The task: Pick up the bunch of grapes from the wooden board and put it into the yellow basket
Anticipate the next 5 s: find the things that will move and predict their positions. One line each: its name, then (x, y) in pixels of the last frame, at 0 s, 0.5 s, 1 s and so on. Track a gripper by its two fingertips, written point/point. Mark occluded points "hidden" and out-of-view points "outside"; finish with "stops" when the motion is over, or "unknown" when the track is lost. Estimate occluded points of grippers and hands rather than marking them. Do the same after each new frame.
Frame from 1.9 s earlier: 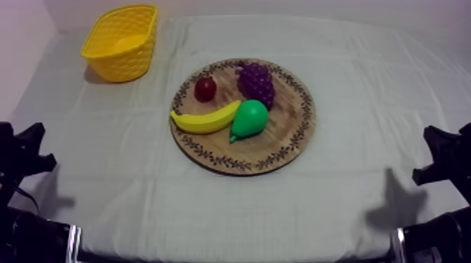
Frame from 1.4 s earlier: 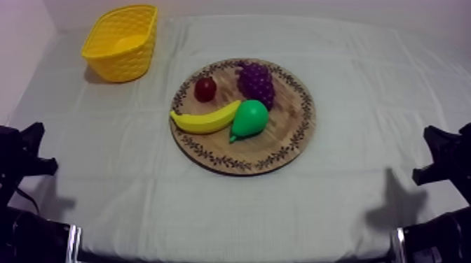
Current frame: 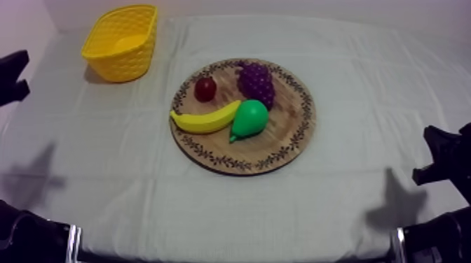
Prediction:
robot's left gripper: (27, 58)/(27, 58) (50, 30)/(50, 30) (93, 18)/(93, 18) (129, 16)/(129, 16) outside outside (273, 3)/(273, 3) (255, 4)/(255, 4) (247, 6)/(247, 6) (229, 15)/(267, 22) (227, 35)/(272, 39)

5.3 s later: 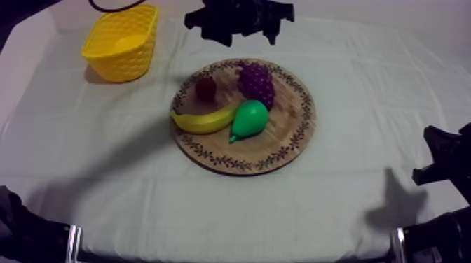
purple bunch of grapes: (256, 85) (256, 85) (256, 85) (256, 85) (256, 85) (256, 85) (257, 85) (255, 83) (254, 78) (252, 66) (245, 59)
robot's left gripper: (229, 43)/(273, 46) (232, 53)/(271, 55) (227, 77)/(266, 81) (230, 80)/(273, 84) (230, 78)/(275, 83) (235, 83)/(278, 88) (234, 84)/(274, 88) (238, 86)/(269, 89) (238, 79)/(269, 83) (239, 65)/(272, 71) (232, 54)/(268, 63)

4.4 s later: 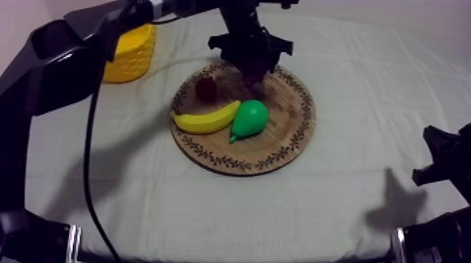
purple bunch of grapes: (254, 67) (247, 60) (225, 58) (163, 55) (129, 43) (104, 29) (111, 27) (116, 29) (117, 38) (118, 47) (119, 52)
robot's left gripper: (239, 67)/(271, 72) (236, 55)/(271, 64) (211, 58)/(250, 71) (156, 56)/(193, 64) (97, 56)/(130, 54) (92, 36)/(124, 29) (102, 29)/(130, 22) (110, 39)/(137, 35) (106, 43)/(137, 39) (102, 40)/(139, 35) (96, 43)/(129, 38)

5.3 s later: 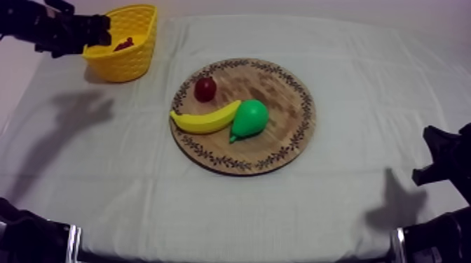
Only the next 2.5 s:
robot's left gripper: (83, 50)/(113, 45) (54, 87)/(69, 84) (52, 119)/(52, 119) (53, 139)/(53, 139) (44, 131)/(44, 131) (45, 131)/(45, 131)

